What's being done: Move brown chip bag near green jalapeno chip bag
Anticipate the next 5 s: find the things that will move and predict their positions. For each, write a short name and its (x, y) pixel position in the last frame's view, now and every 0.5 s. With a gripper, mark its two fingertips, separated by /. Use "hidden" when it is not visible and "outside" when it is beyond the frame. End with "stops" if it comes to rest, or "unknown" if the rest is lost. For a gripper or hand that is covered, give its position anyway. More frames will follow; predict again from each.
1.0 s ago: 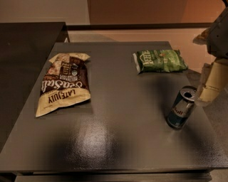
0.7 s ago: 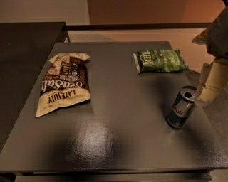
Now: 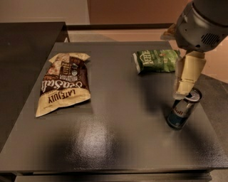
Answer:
robot gripper: (179, 97)/(161, 38) (159, 88)/(137, 32) (141, 79)/(114, 27) (126, 76)/(101, 29) (113, 73)/(95, 31) (103, 70)/(98, 31) (95, 69)/(99, 32) (90, 72)/(98, 37) (87, 73)/(96, 39) (80, 74)/(90, 42) (73, 74)/(83, 43)

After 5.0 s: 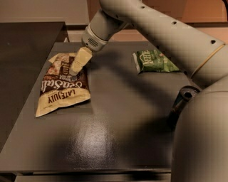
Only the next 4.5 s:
brown chip bag: (65, 84) (65, 84) (64, 84) (63, 84) (67, 78) (76, 68) (91, 59) (102, 56) (109, 54) (114, 53)
robot gripper: (73, 74)/(83, 43) (70, 76)/(80, 46) (70, 75)/(78, 51) (70, 73)/(76, 56) (76, 64)/(78, 54) (85, 52)/(85, 47) (97, 42)/(98, 37) (109, 39)/(110, 34) (117, 39)/(118, 34) (123, 40)/(124, 35)

